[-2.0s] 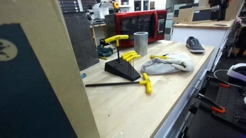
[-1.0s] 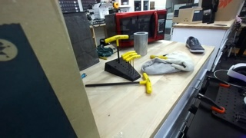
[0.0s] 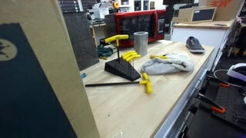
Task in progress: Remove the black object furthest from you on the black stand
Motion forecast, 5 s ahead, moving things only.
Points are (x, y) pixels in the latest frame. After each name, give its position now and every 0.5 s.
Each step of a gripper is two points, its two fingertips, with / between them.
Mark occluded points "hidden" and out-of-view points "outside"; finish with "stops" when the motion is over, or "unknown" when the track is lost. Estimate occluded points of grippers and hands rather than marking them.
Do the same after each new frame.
large yellow T-handle hex key: (117, 43) (117, 43) (117, 43) (117, 43) (117, 43) (117, 40) (116, 35) (116, 30) (130, 20) (152, 9) (172, 22)
gripper: (167, 29)/(166, 32) (149, 29)/(152, 32) (132, 29)/(137, 32) (118, 33)/(125, 37) (114, 39)/(119, 42) (117, 43)/(119, 44) (119, 42)/(120, 43) (117, 32)/(119, 33) (127, 18)/(128, 19) (154, 10)/(156, 10) (176, 17)/(178, 16)

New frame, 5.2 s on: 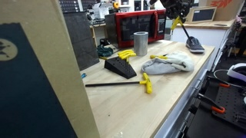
large yellow T-handle hex key: (180, 27) (188, 36) (192, 41) (180, 35) (171, 35) (172, 41) (175, 50) (178, 56) stops
gripper: (181, 23)/(184, 23) (188, 36)/(191, 35) (189, 38)/(192, 37) (177, 32)/(180, 31) (168, 32)/(171, 31) (165, 36)/(174, 31) (160, 33)/(175, 28) (155, 27)/(171, 24) (150, 27)/(163, 26) (139, 36)/(145, 39) (138, 39)/(137, 43)

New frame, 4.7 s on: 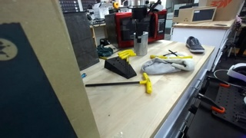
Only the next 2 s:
gripper: (137, 39)/(139, 43) (139, 37)/(135, 41) (146, 29)/(136, 31) (149, 21)/(134, 21) (152, 14)/(136, 13)

